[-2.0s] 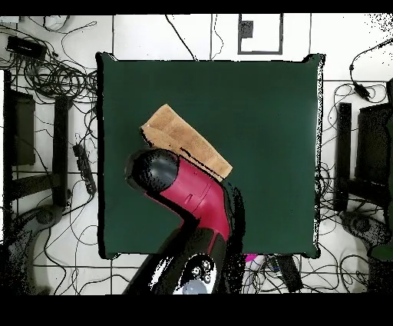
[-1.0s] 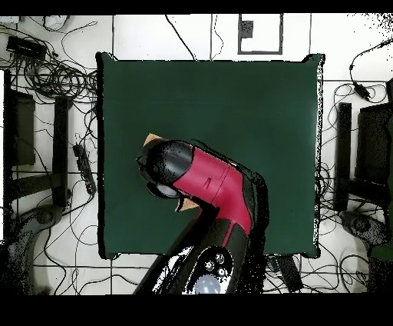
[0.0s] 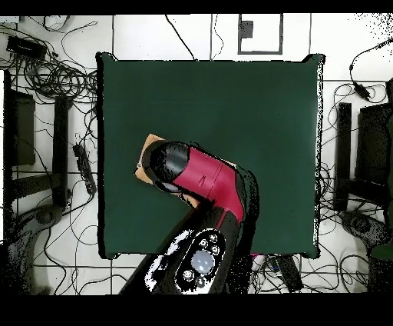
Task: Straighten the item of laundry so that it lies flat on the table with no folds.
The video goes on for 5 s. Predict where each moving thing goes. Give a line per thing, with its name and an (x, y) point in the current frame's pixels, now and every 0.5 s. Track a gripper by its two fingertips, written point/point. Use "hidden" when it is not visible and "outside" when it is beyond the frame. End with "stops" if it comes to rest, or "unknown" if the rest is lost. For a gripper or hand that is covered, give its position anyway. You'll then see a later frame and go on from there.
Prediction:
gripper: (184, 171)/(196, 177) (192, 158)/(205, 164) (209, 142)/(221, 147) (212, 138)/(223, 143) (207, 144)/(217, 149) (188, 145)/(198, 152) (181, 143)/(190, 151) (182, 150)/(191, 158) (184, 152)/(193, 160) (182, 154)/(190, 162) (176, 163)/(184, 171)

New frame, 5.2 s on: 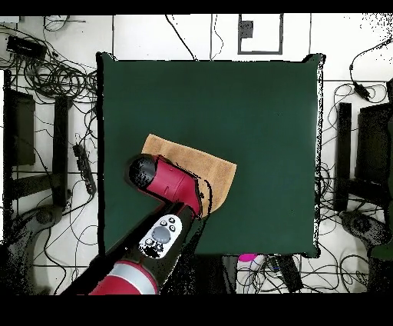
orange towel: (185, 176) (182, 179) (181, 182) (178, 185) (177, 185) (178, 185) (179, 184) (183, 179) (187, 172) stops
gripper: (173, 165)/(181, 174) (166, 169)/(173, 178) (160, 174)/(167, 183) (158, 178)/(165, 187) (152, 187)/(159, 197) (158, 182)/(166, 191) (177, 170)/(184, 178) (184, 164)/(192, 172) (198, 143)/(207, 150) (200, 119)/(209, 126) (198, 110)/(208, 117)

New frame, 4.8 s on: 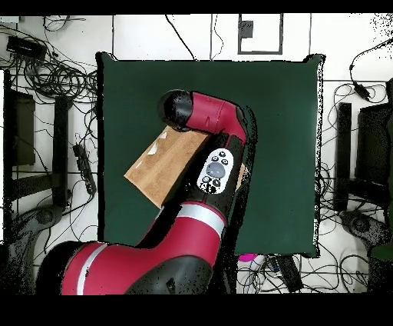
gripper: (200, 108)/(209, 115) (193, 125)/(203, 132) (188, 123)/(198, 130) (196, 107)/(206, 114) (196, 122)/(205, 128) (191, 137)/(200, 142) (193, 134)/(202, 140) (195, 132)/(205, 138) (196, 130)/(206, 136) (197, 123)/(206, 128) (196, 104)/(207, 110)

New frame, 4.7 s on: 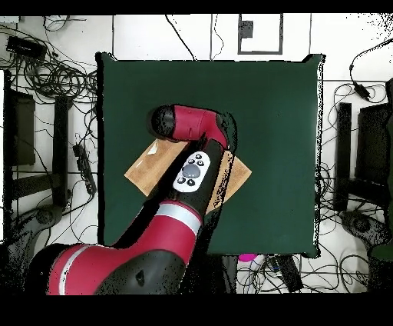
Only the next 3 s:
gripper: (197, 119)/(206, 124) (196, 99)/(206, 105) (185, 122)/(196, 128) (174, 147)/(186, 155) (194, 145)/(204, 154) (201, 155)/(211, 163) (201, 160)/(210, 168)

